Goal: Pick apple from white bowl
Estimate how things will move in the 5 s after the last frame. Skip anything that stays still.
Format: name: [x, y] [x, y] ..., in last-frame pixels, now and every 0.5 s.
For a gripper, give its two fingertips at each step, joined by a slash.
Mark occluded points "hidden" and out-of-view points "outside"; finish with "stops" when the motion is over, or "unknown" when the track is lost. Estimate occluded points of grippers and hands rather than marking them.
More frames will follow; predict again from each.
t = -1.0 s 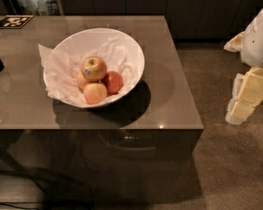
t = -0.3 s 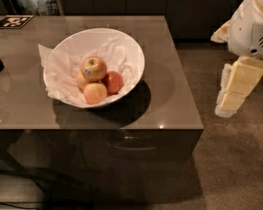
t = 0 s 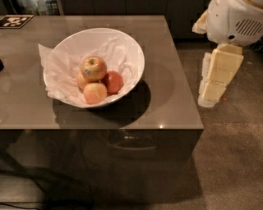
robot gripper: [206, 104]/[194, 30] [189, 95]/[177, 23] [169, 86]/[156, 19] [148, 78]/[132, 16] [126, 71]/[108, 14] [113, 74]/[93, 21] [108, 78]/[89, 28] [107, 84]/[90, 35] [106, 89]/[91, 41] [104, 94]/[91, 48] [101, 94]/[90, 54]

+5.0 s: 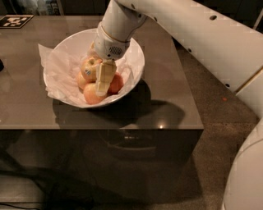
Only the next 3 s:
yellow-red apple with sticker: [94, 69] [93, 68] [93, 69] [91, 67] [87, 61] [87, 44] [86, 28]
robot gripper: [101, 94]/[90, 54] [99, 90]/[91, 57] [98, 89]/[91, 59] [95, 84]/[88, 54] [90, 74]/[83, 46] [90, 59]/[82, 30] [90, 44]/[82, 15]

